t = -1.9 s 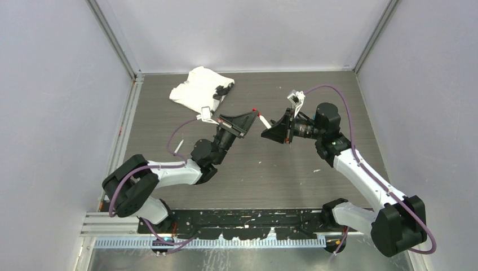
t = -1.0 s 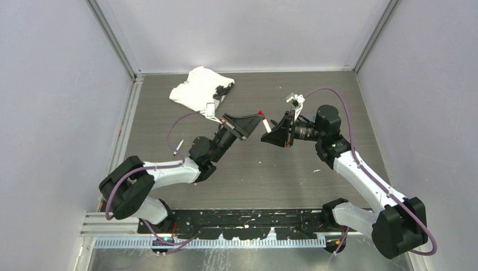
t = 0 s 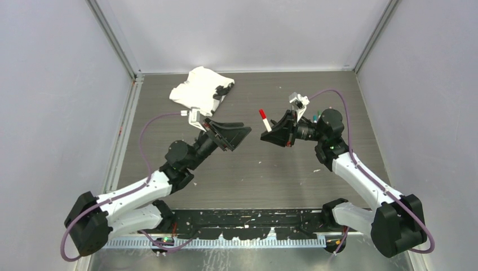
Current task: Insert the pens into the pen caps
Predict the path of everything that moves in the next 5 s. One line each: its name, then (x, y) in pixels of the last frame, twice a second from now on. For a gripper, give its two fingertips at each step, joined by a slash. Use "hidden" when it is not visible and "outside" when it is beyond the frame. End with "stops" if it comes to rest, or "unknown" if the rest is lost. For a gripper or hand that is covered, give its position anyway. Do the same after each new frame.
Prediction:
white pen with red cap: (267, 124) (266, 125) (266, 126) (266, 126) (266, 127) (265, 127) (267, 128) (269, 130) (270, 133) (271, 137) (273, 141)
robot's left gripper: (243, 123)/(250, 126) (251, 117)/(261, 120) (255, 118)/(267, 118) (258, 112)/(267, 112) (264, 112)/(266, 112) (265, 113)/(266, 113) (268, 114)/(269, 115) (273, 115)/(273, 117) (273, 120)/(273, 121) (273, 125)/(274, 127) (279, 127)/(279, 129)
robot's right gripper: (261, 137)/(261, 135) (261, 139)/(261, 137) (261, 140)/(261, 137) (261, 140)/(261, 138) (261, 140)/(261, 138) (261, 140)/(261, 138) (262, 141)/(261, 139) (263, 143)/(262, 141) (264, 145)/(263, 143) (266, 149)/(265, 147) (269, 152)/(268, 150)

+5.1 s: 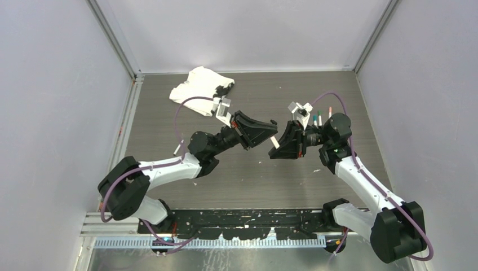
white pen with red cap: (274, 141) (277, 145) (280, 146) (283, 147) (286, 148) (288, 155) (283, 149) (284, 136) (300, 131) (312, 134) (313, 135)
robot's left gripper: (278, 130)/(278, 132) (279, 133)/(280, 135) (282, 136)/(282, 138) (288, 138)/(288, 140) (292, 139)/(293, 141) (291, 147)/(291, 148) (282, 139)/(285, 145) (255, 150)/(262, 160) (240, 162)/(249, 172) (234, 163)/(244, 172) (233, 164)/(244, 173)
robot's right gripper: (270, 154)/(269, 151) (272, 156)/(271, 153) (274, 157)/(273, 155) (277, 159)/(276, 156) (278, 157)/(277, 155) (277, 157)/(276, 155) (271, 152)/(270, 150) (271, 139)/(272, 136) (295, 127)/(297, 127) (310, 131)/(313, 131) (310, 131)/(316, 131)

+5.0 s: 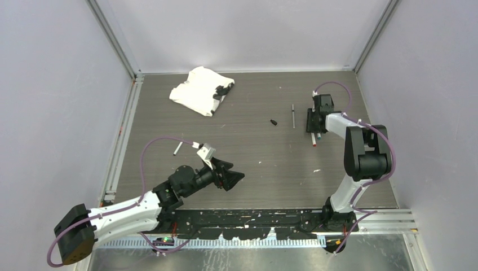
uncapped white pen: (178, 147) (178, 147) (178, 147) hidden (178, 147) (179, 148) (182, 148) (185, 148) (193, 149) (202, 150) (208, 155)
robot's left gripper: (233, 164)/(244, 173) (231, 164)/(243, 173) (214, 152)/(232, 161) (181, 145)/(199, 143) (173, 147)/(186, 141) (171, 148)/(182, 142) (176, 148)/(183, 144) (182, 147)/(188, 144) (191, 151)/(195, 149) (201, 154)/(204, 153) (206, 154)/(208, 154)
robot's right gripper: (310, 131)/(316, 131) (306, 119)/(314, 119) (294, 121)/(304, 115) (286, 134)/(294, 124) (286, 134)/(293, 125) (285, 134)/(292, 125) (283, 136)/(290, 126) stops

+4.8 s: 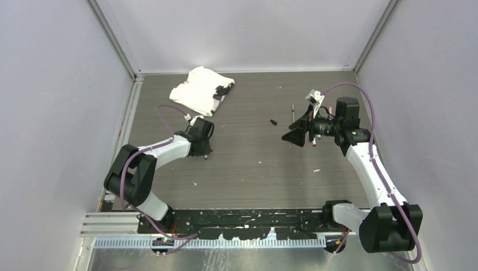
uncapped white pen: (205, 150) (211, 160) (234, 154) (256, 146) (261, 142) (263, 140) (263, 143) (264, 144) (265, 142) (265, 138) (266, 136)
robot's left gripper: (205, 153)/(206, 153) (208, 163)/(210, 163) (231, 151)/(233, 152) (256, 147)/(257, 148) (260, 142)/(262, 142) (262, 142)/(264, 142) (255, 148)/(265, 153) (263, 150)/(268, 153) (268, 149)/(269, 149) (271, 143)/(271, 143) (271, 141)/(272, 141)
robot's right gripper: (282, 137)/(289, 127) (280, 138)/(285, 128) (265, 144)/(269, 137) (262, 133)/(264, 131) (259, 135)/(261, 133) stops

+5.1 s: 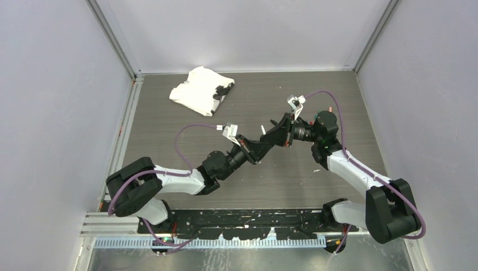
uncapped white pen: (266, 135) (278, 129) (285, 127) hidden (271, 122) (278, 119) (298, 109) (302, 121) stops
robot's left gripper: (271, 141)/(272, 141) (258, 148)/(265, 151) (236, 157)/(247, 160) (229, 161)/(241, 165) (224, 160)/(236, 164) (223, 159)/(235, 163) (230, 150)/(248, 158) (254, 126)/(269, 134) (262, 121)/(270, 126) (263, 123)/(270, 126) (266, 123)/(269, 125)
robot's right gripper: (260, 138)/(260, 137) (271, 128)/(272, 127) (282, 130)/(284, 128) (279, 121)/(281, 119) (277, 122)/(279, 121) (255, 135)/(256, 133) (293, 110)/(295, 108) (297, 120)/(299, 119) stops

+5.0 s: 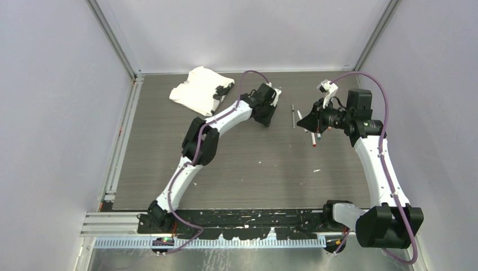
robot's left gripper: (266, 123)/(269, 125) (264, 130)/(265, 131) (229, 173)/(230, 174) (223, 172)/(226, 174) (223, 169)/(227, 171) (231, 180)/(231, 180) (225, 177)/(226, 178) (220, 169)/(222, 170) (220, 166)/(223, 167) (215, 165)/(225, 162) (217, 167)/(227, 164)

